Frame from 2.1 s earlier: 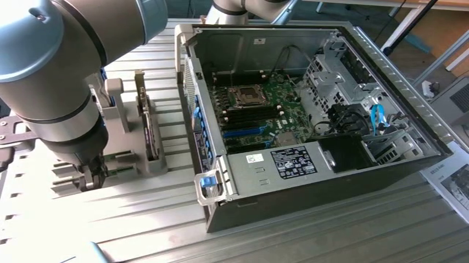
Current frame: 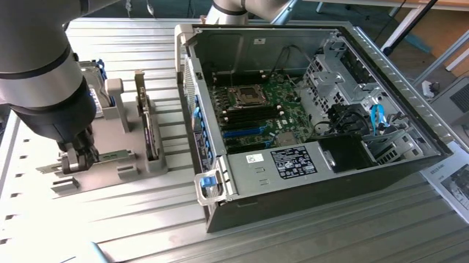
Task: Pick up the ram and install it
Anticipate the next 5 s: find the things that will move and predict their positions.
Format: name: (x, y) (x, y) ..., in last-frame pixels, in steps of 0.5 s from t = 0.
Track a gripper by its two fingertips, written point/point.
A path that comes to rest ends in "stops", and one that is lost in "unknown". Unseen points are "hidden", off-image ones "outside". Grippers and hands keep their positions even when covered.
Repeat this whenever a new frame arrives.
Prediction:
green RAM stick: (82, 161) (78, 157) (74, 152) (70, 147) (66, 142) (62, 137) (60, 133) (65, 129) (71, 125) (77, 121) (86, 119)
black two-finger gripper: (78, 165)/(77, 159) (74, 160)/(73, 153) (70, 154)/(70, 148) (66, 149)/(66, 142) (62, 144)/(62, 137) (57, 139)/(57, 133) (55, 134)/(56, 128) (61, 129)/(62, 123) (68, 125)/(69, 119) (74, 121)/(75, 115) (86, 118)/(86, 113)

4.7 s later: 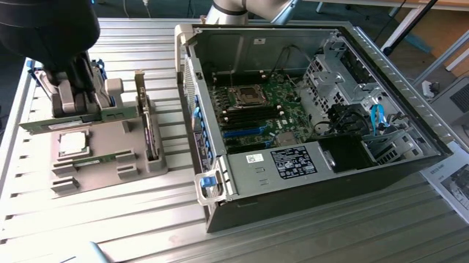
green RAM stick: (79, 120) (91, 119) (103, 118) (115, 118) (128, 117) (142, 116) (157, 116) (173, 115) (191, 114) (209, 112) (227, 111)
black two-finger gripper: (77, 119)/(78, 113) (92, 118)/(92, 112) (107, 117)/(107, 111) (123, 116)/(122, 110) (140, 114)/(139, 108) (158, 113)/(157, 108) (178, 113)/(176, 107) (197, 112)/(195, 106) (214, 110)/(212, 105) (232, 109)/(229, 104) (249, 108)/(247, 103)

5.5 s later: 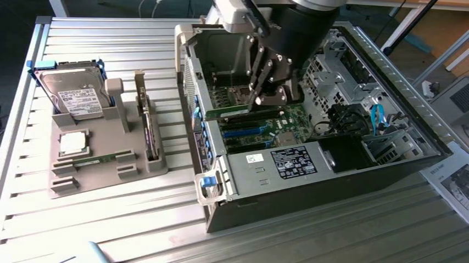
green RAM stick: (245, 110) (257, 108) (273, 107) (287, 107) (301, 105) (310, 103) (316, 98) (315, 90) (313, 82) (312, 78) (311, 77)
black two-finger gripper: (267, 107)/(264, 102) (278, 105)/(275, 100) (293, 104)/(290, 99) (307, 104)/(304, 99) (320, 103)/(317, 97) (328, 100)/(325, 95) (332, 95)/(329, 90) (330, 87)/(327, 82) (328, 79)/(325, 75) (325, 76)/(323, 71) (325, 75)/(322, 70)

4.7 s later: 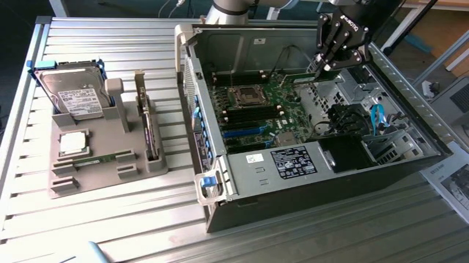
green RAM stick: (311, 77) (311, 77) (310, 78) (306, 81) (302, 84) (298, 87) (294, 90) (288, 92) (282, 94) (276, 96) (271, 100)
black two-finger gripper: (325, 75)/(322, 70) (325, 75)/(322, 70) (323, 76)/(320, 71) (318, 79)/(316, 75) (314, 82)/(311, 78) (309, 85)/(307, 81) (305, 88)/(303, 84) (299, 90)/(297, 86) (293, 92)/(290, 88) (287, 95)/(285, 91) (282, 98)/(280, 94)

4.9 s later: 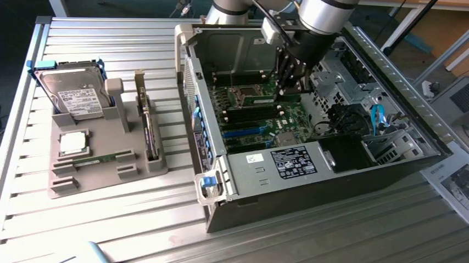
green RAM stick: (272, 99) (269, 102) (266, 104) (264, 106) (262, 108) (260, 110) stops
black two-finger gripper: (283, 98)/(281, 94) (279, 100)/(277, 96) (276, 102)/(274, 98) (274, 104)/(272, 100) (272, 106)/(270, 102) (270, 108)/(269, 104) stops

